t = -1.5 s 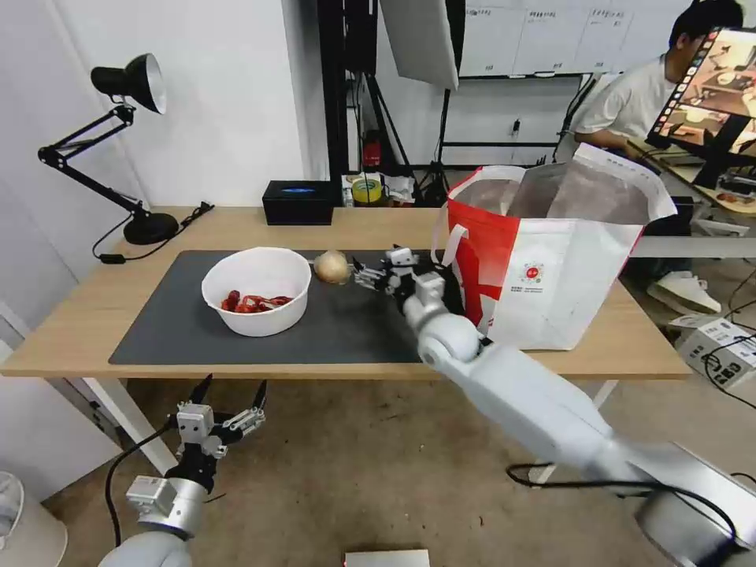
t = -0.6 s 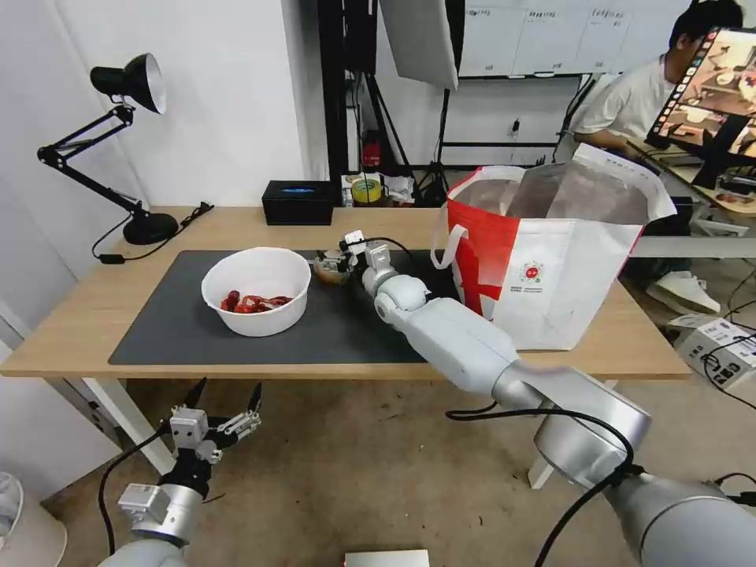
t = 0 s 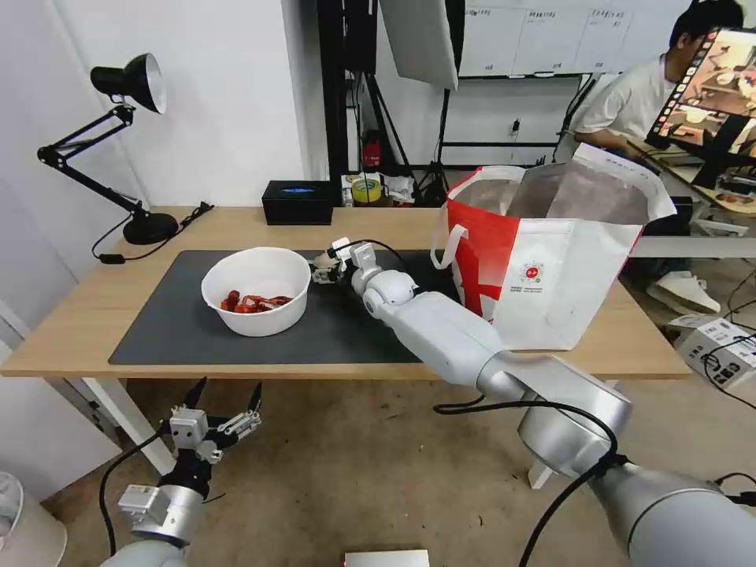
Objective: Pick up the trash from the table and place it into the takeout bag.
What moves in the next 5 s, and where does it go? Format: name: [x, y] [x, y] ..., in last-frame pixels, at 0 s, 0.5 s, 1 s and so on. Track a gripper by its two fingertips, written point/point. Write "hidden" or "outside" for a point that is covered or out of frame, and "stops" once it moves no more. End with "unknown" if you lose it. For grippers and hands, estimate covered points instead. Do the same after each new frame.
beige bun with plastic fork: [332, 267] [331, 266] [331, 266] [333, 265] [347, 258] [367, 237] [422, 197] [503, 148] [535, 152] hidden hidden
robot's left gripper: [207, 380]/[260, 383] [206, 379]/[260, 383] [208, 379]/[261, 383] [205, 378]/[259, 382] [205, 380]/[259, 383] [210, 379]/[264, 383] [215, 388]/[269, 392] [228, 387]/[281, 392] [236, 383]/[289, 389] stops
robot's right gripper: [347, 250]/[312, 266] [348, 255]/[314, 272] [349, 259]/[318, 275] [340, 263]/[327, 270] [345, 257]/[342, 258] [360, 247]/[357, 249] [410, 201]/[407, 202] [506, 149]/[502, 149] [542, 159]/[525, 161] [562, 170]/[512, 178] [567, 175]/[507, 184]

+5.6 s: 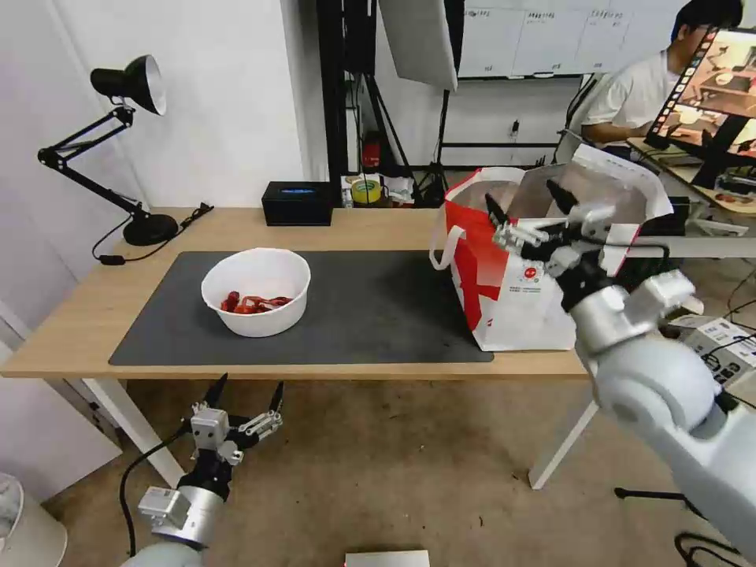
robot's left gripper: [227, 376]/[282, 383] [225, 375]/[279, 381] [221, 375]/[275, 380] [220, 373]/[274, 379] [210, 360]/[264, 365] [173, 315]/[228, 313] [174, 267]/[223, 261] [158, 296]/[204, 285] [178, 297]/[219, 282] [186, 293]/[226, 280] [195, 296]/[235, 284]
robot's right gripper: [552, 181]/[491, 192] [542, 265]/[483, 274] [539, 356]/[483, 357] [521, 388]/[468, 391] stops

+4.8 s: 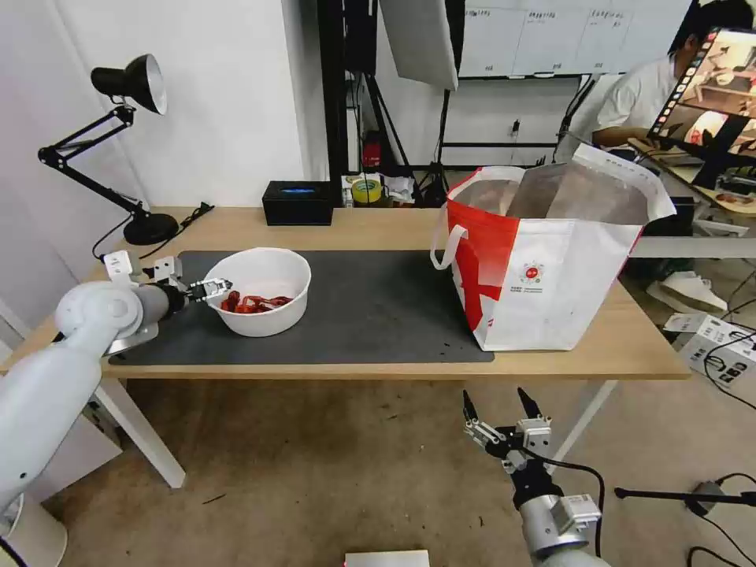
white bowl with crayfish shells: [256, 291] [256, 291] [256, 291] [258, 292] [286, 238] [359, 170] [456, 123] [514, 127] [516, 159] [529, 178] [519, 199]
robot's left gripper: [192, 296]/[232, 283] [202, 295]/[235, 285] [215, 293]/[226, 290] [221, 290]/[221, 290] [244, 228]/[245, 228] [310, 163]/[310, 163] [407, 100]/[407, 100] [452, 125]/[453, 125] [460, 145]/[460, 145] [480, 158]/[480, 158] [479, 173]/[502, 181]

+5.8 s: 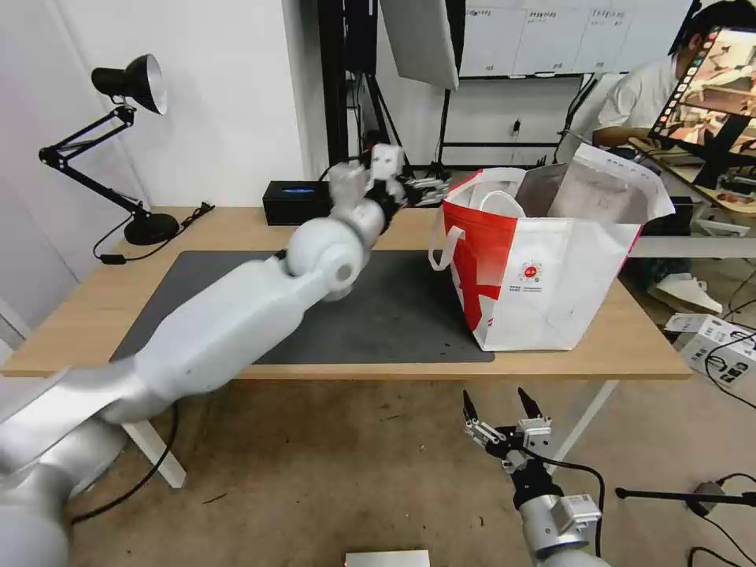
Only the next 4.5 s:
robot's left gripper: [401, 163]/[452, 169] [349, 159]/[400, 166] [288, 209]/[335, 216] [247, 253]/[296, 262] [215, 291]/[266, 297] [196, 311]/[248, 317] [162, 349]/[215, 348] [163, 373]/[215, 370] stops

